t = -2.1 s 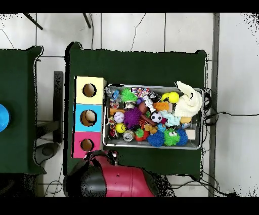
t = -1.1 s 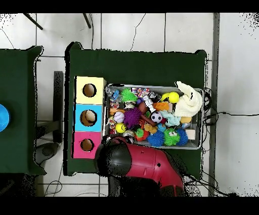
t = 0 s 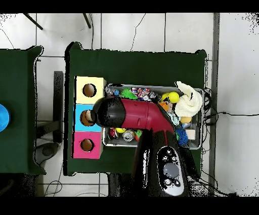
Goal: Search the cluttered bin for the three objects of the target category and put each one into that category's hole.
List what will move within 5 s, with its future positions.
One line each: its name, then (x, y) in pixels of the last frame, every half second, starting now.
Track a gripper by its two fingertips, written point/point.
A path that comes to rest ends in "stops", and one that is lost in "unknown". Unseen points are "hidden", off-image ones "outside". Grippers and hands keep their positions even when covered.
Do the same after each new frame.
gripper: (113, 101)/(122, 101) (111, 90)/(120, 89) (116, 88)/(125, 88) (133, 88)/(142, 88) (135, 89)/(144, 89) (132, 93)/(141, 93) (130, 96)/(139, 96) (132, 95)/(141, 95) (138, 92)/(147, 93) (140, 92)/(148, 92) (137, 95)/(145, 95)

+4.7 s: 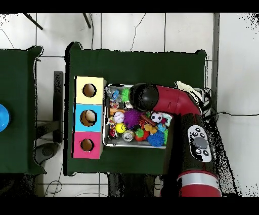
gripper: (139, 93)/(148, 93) (136, 96)/(144, 96) (135, 99)/(143, 100) (134, 100)/(142, 102) (133, 102)/(140, 107) (136, 103)/(143, 107) (140, 105)/(147, 110) (139, 102)/(146, 107) (133, 96)/(140, 100) (128, 91)/(134, 95) (129, 91)/(135, 96)

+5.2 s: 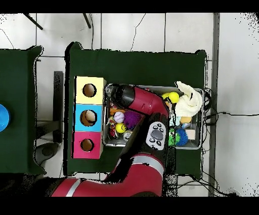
gripper: (130, 91)/(137, 96) (133, 89)/(140, 94) (137, 87)/(143, 92) (145, 85)/(151, 90) (145, 86)/(151, 90) (144, 84)/(150, 89) (142, 84)/(148, 89) (142, 84)/(148, 89) (142, 84)/(148, 89) (145, 84)/(151, 88) (147, 84)/(154, 88)

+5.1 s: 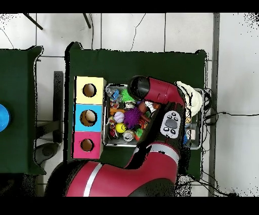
gripper: (148, 84)/(154, 88) (150, 85)/(153, 87) (150, 85)/(154, 87) (149, 84)/(155, 88) (148, 84)/(155, 88) (146, 84)/(153, 87) (139, 86)/(146, 90) (128, 92)/(135, 96) (127, 95)/(133, 101) (131, 96)/(136, 102) (133, 97)/(137, 104)

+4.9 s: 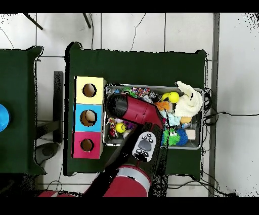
gripper: (132, 97)/(137, 103) (136, 99)/(140, 105) (138, 100)/(142, 106) (137, 97)/(142, 103) (137, 97)/(141, 103) (134, 95)/(139, 101) (132, 94)/(136, 101) (133, 94)/(137, 100) (136, 94)/(140, 100) (138, 94)/(142, 100) (138, 93)/(142, 99)

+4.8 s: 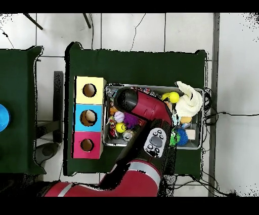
gripper: (138, 93)/(142, 100) (138, 93)/(142, 100) (138, 93)/(142, 99) (134, 92)/(138, 99) (132, 93)/(136, 99) (132, 93)/(136, 99) (133, 93)/(137, 100) (137, 91)/(141, 98) (138, 88)/(142, 95) (137, 88)/(141, 95) (136, 86)/(139, 94)

